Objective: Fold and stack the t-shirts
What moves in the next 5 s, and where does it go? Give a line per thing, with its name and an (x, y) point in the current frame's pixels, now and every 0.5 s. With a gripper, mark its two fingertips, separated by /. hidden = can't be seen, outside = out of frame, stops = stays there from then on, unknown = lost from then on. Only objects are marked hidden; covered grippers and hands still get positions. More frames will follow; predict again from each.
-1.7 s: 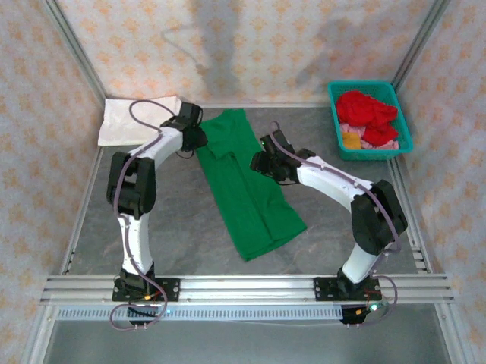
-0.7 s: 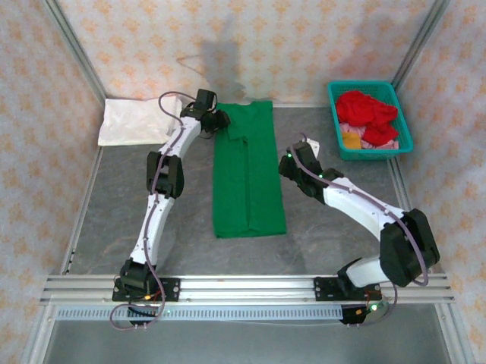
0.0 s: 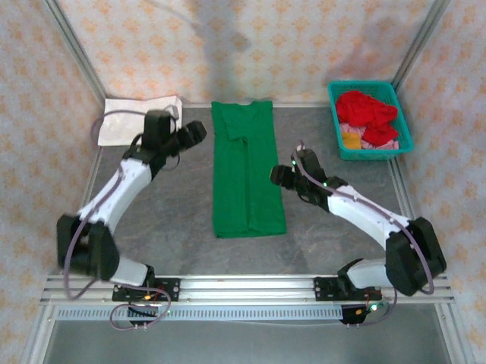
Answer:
green t-shirt: (246, 171) (246, 171) (246, 171) (246, 171) (246, 171) (246, 171) (246, 171) (245, 171) (244, 168) (243, 164) (242, 160)
robot's left gripper: (187, 138)/(203, 130) (201, 218)/(212, 214) (212, 234)/(221, 232) (212, 234)/(220, 231) (219, 225)/(225, 224) (220, 225)/(222, 224) (216, 229)/(217, 229) (216, 228)/(216, 228) (207, 241)/(207, 241) (202, 226)/(202, 226) (209, 174)/(209, 174)
robot's right gripper: (275, 173)/(290, 176) (278, 209)/(290, 213) (277, 210)/(289, 215) (278, 215)/(290, 220) (278, 215)/(290, 220) (275, 218)/(286, 223) (273, 222)/(281, 225) (275, 225)/(275, 225) (272, 241)/(272, 241) (271, 220)/(271, 220) (276, 181)/(276, 181)

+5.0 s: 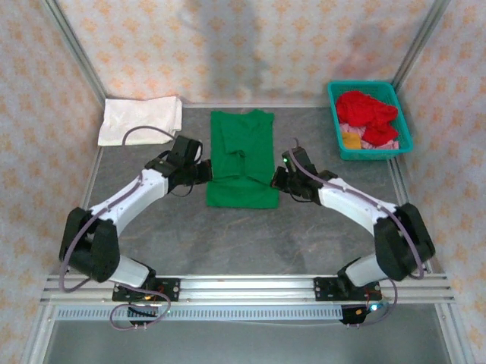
green t-shirt: (242, 160) (242, 158) (242, 155) (242, 153) (242, 153) (242, 153) (242, 154) (241, 158) (239, 166) stops
robot's left gripper: (209, 174)/(209, 174) (206, 163)/(207, 163) (211, 150)/(212, 150) (197, 138)/(209, 137) (222, 157)/(229, 157) (213, 126)/(219, 126) (218, 169)/(224, 168) (212, 186)/(217, 185) (206, 201)/(212, 199) (182, 204)/(196, 199) (197, 215)/(208, 211)
robot's right gripper: (276, 180)/(276, 180) (271, 164)/(271, 164) (269, 155)/(269, 155) (269, 145)/(277, 148) (258, 161)/(260, 162) (260, 134)/(263, 135) (257, 179)/(259, 181) (259, 186)/(261, 187) (259, 199)/(263, 201) (271, 185)/(283, 188) (277, 192)/(290, 194)

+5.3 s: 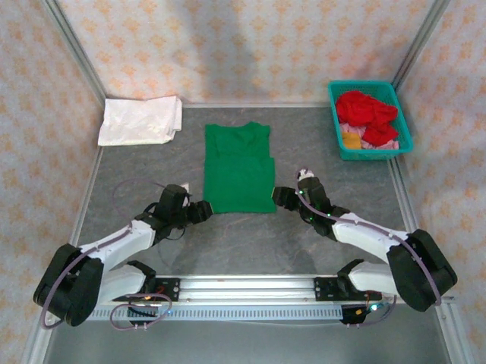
green t-shirt: (238, 169) (238, 169) (238, 169) (238, 169) (238, 169) (238, 169) (237, 171) (235, 175) (237, 183) (238, 177) (238, 170)
robot's left gripper: (199, 213)/(210, 209) (202, 211)/(213, 207) (204, 208)/(212, 205) (202, 208)/(208, 206) (203, 209)/(205, 208) (204, 208)/(204, 208) (202, 208)/(202, 208) (198, 213)/(198, 213) (202, 222)/(202, 222) (195, 182)/(195, 182) (197, 155)/(197, 155)
robot's right gripper: (276, 191)/(290, 193) (277, 194)/(291, 196) (277, 194)/(291, 196) (272, 203)/(284, 207) (270, 205)/(281, 208) (267, 204)/(276, 206) (261, 208)/(263, 209) (269, 213)/(269, 213) (276, 219)/(276, 219) (274, 171)/(274, 171) (272, 153)/(272, 153)

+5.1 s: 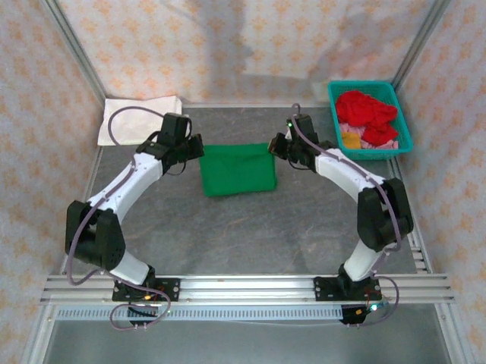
green t-shirt: (238, 169) (237, 168) (236, 167) (235, 166) (236, 165) (235, 166) (236, 165) (228, 157) (218, 146) (201, 130) (181, 114)
robot's left gripper: (198, 147)/(198, 147) (189, 129)/(203, 126) (214, 163)/(224, 161) (196, 166)/(208, 161) (207, 166)/(222, 160) (195, 168)/(212, 162) (201, 173)/(217, 168) (217, 164)/(218, 163) (198, 132)/(198, 132) (169, 102)/(169, 102) (164, 83)/(164, 83)
robot's right gripper: (272, 147)/(272, 147) (263, 130)/(271, 133) (249, 164)/(255, 166) (252, 170)/(257, 172) (252, 170)/(257, 172) (252, 170)/(257, 172) (252, 170)/(257, 172) (252, 170)/(257, 172) (252, 151)/(263, 154) (251, 167)/(263, 171) (251, 170)/(263, 174)

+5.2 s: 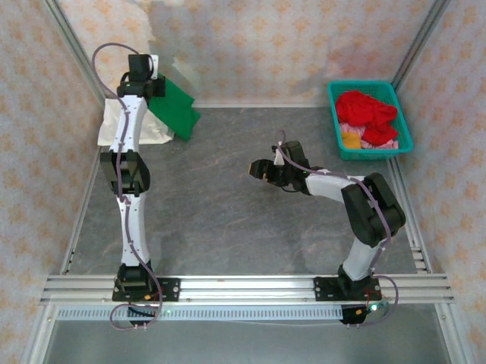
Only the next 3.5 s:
green t-shirt: (172, 107) (157, 106) (146, 113) (141, 118) stops
robot's left gripper: (154, 84)/(154, 84) (133, 85)/(133, 85) (111, 105)/(114, 104) (85, 99)/(105, 88) (150, 137)/(178, 130) (133, 182)/(161, 177) (142, 176)/(169, 173) (145, 167)/(172, 165)
robot's right gripper: (251, 170)/(263, 175) (251, 171)/(263, 175) (251, 172)/(264, 177) (254, 169)/(268, 173) (299, 147)/(326, 153) (338, 171)/(366, 181) (329, 172)/(355, 178) (334, 157)/(360, 164)

